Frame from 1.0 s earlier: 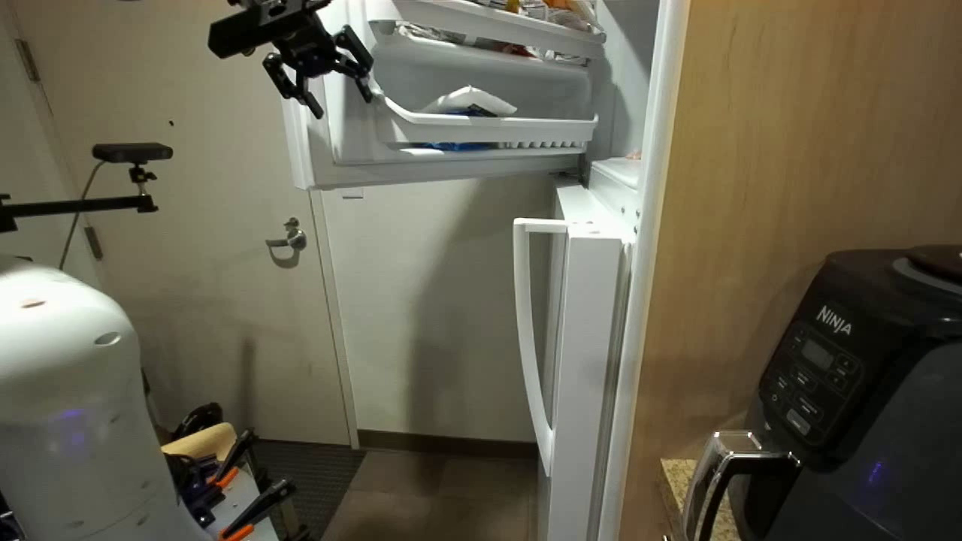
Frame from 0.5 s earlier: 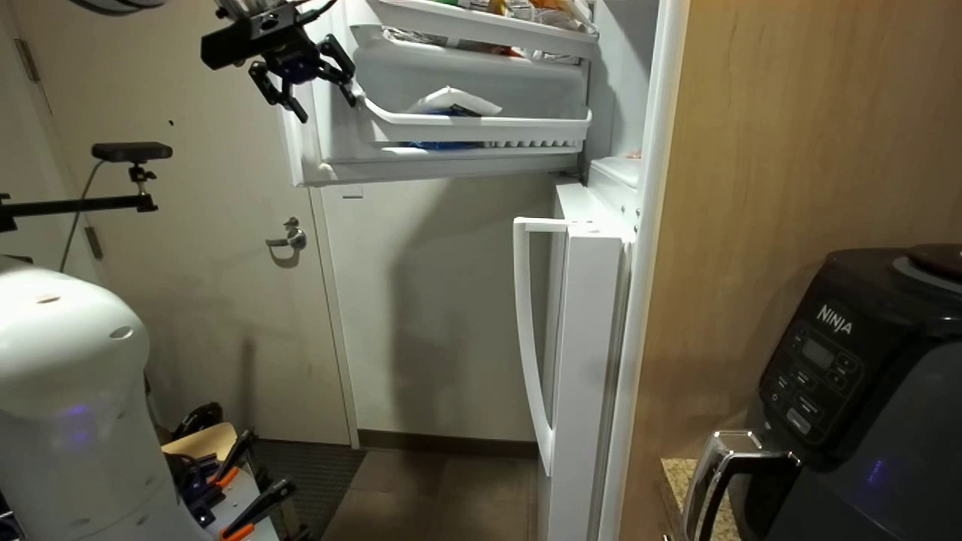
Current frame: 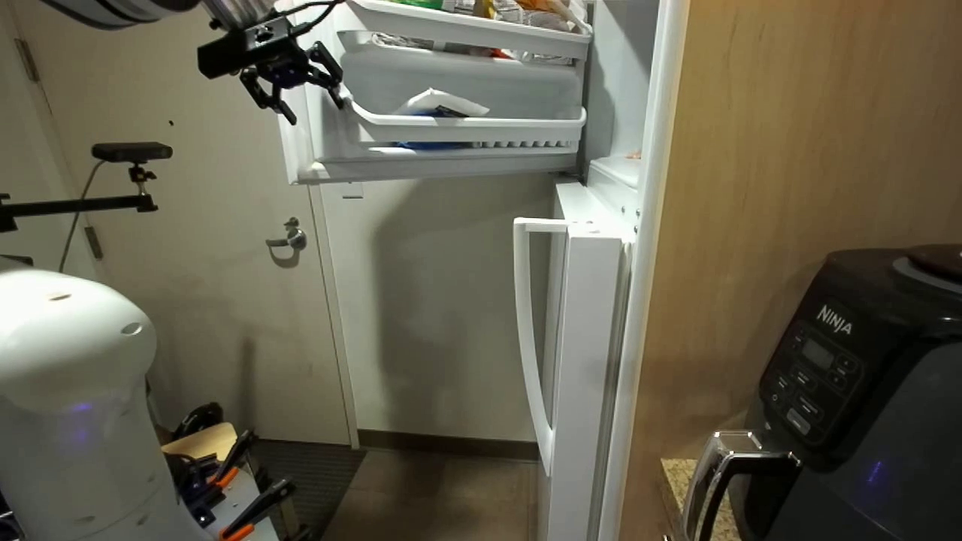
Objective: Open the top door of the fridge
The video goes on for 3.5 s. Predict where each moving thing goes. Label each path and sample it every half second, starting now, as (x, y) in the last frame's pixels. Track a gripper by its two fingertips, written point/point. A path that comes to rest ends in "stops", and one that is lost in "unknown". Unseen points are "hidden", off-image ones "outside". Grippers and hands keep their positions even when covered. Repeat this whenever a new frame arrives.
gripper: (340, 108)/(297, 122) (332, 111)/(291, 125) (330, 115)/(289, 128) (325, 111)/(285, 124) (324, 93)/(285, 106) stops

